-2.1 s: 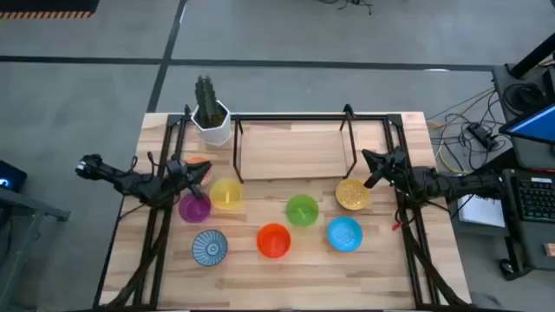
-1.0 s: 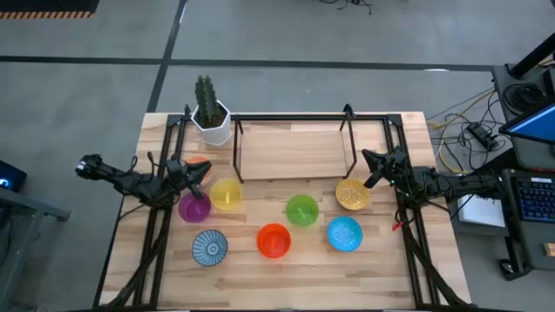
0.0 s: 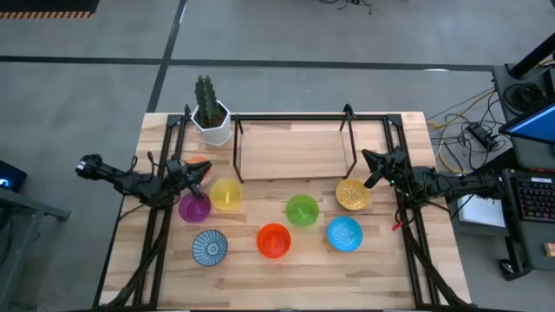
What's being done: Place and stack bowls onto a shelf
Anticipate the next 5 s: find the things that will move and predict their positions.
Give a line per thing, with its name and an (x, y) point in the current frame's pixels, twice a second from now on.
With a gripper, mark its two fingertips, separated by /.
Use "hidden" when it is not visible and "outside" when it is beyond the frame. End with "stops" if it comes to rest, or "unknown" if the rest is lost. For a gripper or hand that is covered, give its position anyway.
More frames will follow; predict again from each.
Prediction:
yellow plastic bowl: (226, 194) (226, 194) (226, 194) (226, 194) (226, 194) (226, 194) (226, 194) (226, 194) (226, 194) (228, 194) (252, 180)
robot's left gripper: (210, 163)/(211, 164) (210, 163)/(211, 164) (206, 157)/(206, 157) (214, 164)/(214, 165) (222, 172)/(222, 173) (223, 199)/(224, 201) (226, 200)/(228, 207) (232, 204)/(234, 212) (235, 204)/(237, 210) (236, 210)/(236, 210) (262, 202)/(262, 202)
robot's right gripper: (361, 152)/(361, 152) (361, 152)/(361, 152) (359, 155)/(359, 155) (359, 154)/(359, 154) (369, 143)/(369, 143) (372, 145)/(372, 145) stops

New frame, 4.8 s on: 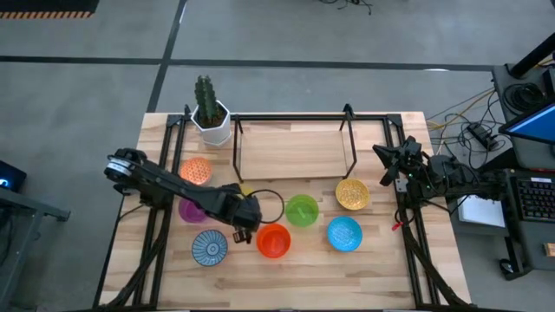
yellow plastic bowl: (238, 195) (268, 163) (264, 145) stops
robot's left gripper: (246, 214)/(246, 214) (273, 179)/(273, 179) (270, 159)/(270, 159) (268, 161)/(268, 161) (267, 156)/(268, 161) (267, 166)/(267, 172) (242, 158)/(243, 164) (231, 157)/(232, 163) (233, 163)/(234, 169) stops
robot's right gripper: (370, 148)/(370, 148) (370, 148)/(370, 148) (370, 148)/(370, 148) (370, 148)/(370, 148) (370, 148)/(370, 148) (361, 151)/(361, 151) (335, 162)/(335, 162) (340, 190)/(340, 190) (334, 205)/(337, 202) (334, 206)/(343, 200) (332, 205)/(341, 199)

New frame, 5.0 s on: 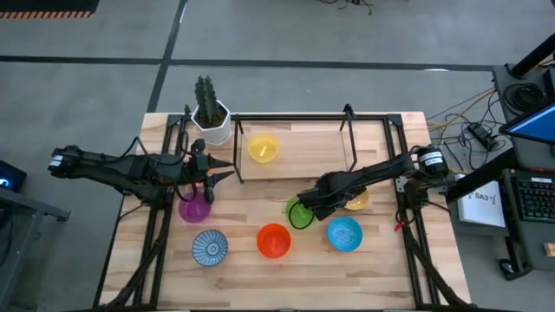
yellow patterned bowl: (352, 194) (353, 193) (354, 191) (355, 189) hidden (317, 145) stops
robot's left gripper: (233, 165)/(234, 171) (233, 165)/(234, 171) (233, 165)/(235, 171) (233, 165)/(235, 171) (234, 165)/(235, 171) (234, 165)/(235, 171) (234, 165)/(235, 171) (233, 166)/(234, 172) (211, 177)/(213, 180) (202, 184)/(205, 186) (200, 181)/(204, 184)
robot's right gripper: (332, 205)/(341, 199) (333, 200)/(339, 196) (338, 202)/(338, 202) (334, 201)/(334, 201) (292, 181)/(292, 181) (305, 156)/(305, 156) (305, 156)/(305, 156) (302, 155)/(305, 151) (295, 165)/(298, 160) (305, 203)/(306, 198) (318, 202)/(319, 198)

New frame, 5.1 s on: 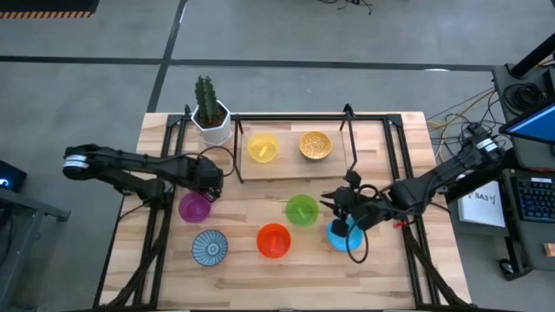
orange patterned bowl: (196, 172) (196, 172) hidden (216, 179) (251, 172) (286, 152) (302, 138) (312, 134) (310, 133) (310, 135) (312, 138)
robot's left gripper: (200, 181)/(205, 185) (200, 179)/(206, 184) (203, 183)/(203, 183) (208, 189)/(208, 189) (256, 194)/(256, 194) (286, 168)/(286, 168) (301, 154)/(301, 154) (310, 151)/(310, 151) (305, 145)/(305, 145) (305, 149)/(305, 150) (306, 150)/(306, 150)
robot's right gripper: (321, 201)/(322, 197) (328, 192)/(329, 188) stops

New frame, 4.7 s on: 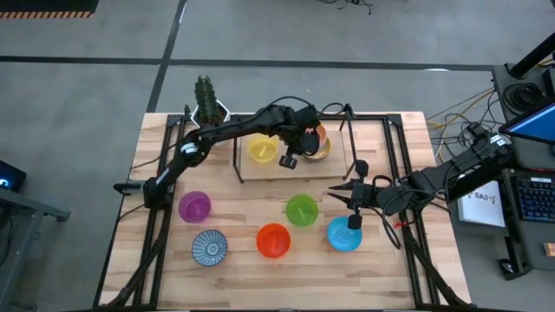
robot's left gripper: (304, 151)/(304, 151) (308, 151)/(308, 152) (310, 151)/(310, 152) (310, 150)/(310, 152) (307, 145)/(306, 149) (292, 152)/(291, 156) (272, 172)/(270, 177) (249, 172)/(248, 177) (236, 170)/(235, 176) stops
robot's right gripper: (329, 193)/(329, 189) (329, 193)/(329, 189) (329, 193)/(329, 189) (329, 193)/(329, 189) (328, 192)/(329, 189) (320, 161)/(320, 161) (310, 156)/(310, 156) (323, 149)/(323, 149) (318, 150)/(318, 150) stops

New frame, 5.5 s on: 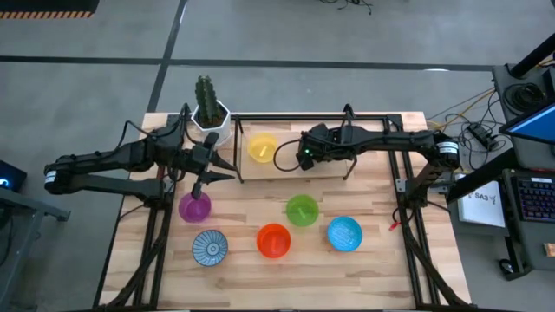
green plastic bowl: (302, 210) (302, 210) (302, 210) (302, 210) (302, 210) (302, 210) (301, 209) (299, 209) (292, 203) (271, 171) (268, 135)
robot's right gripper: (317, 149)/(317, 149) (317, 151)/(317, 151) (317, 151)/(317, 151) (316, 152)/(316, 152) (310, 158)/(310, 158) (307, 192)/(310, 189) (304, 202)/(312, 195) (307, 200)/(309, 198) (301, 194)/(301, 194) (280, 153)/(280, 153) (281, 124)/(281, 124)

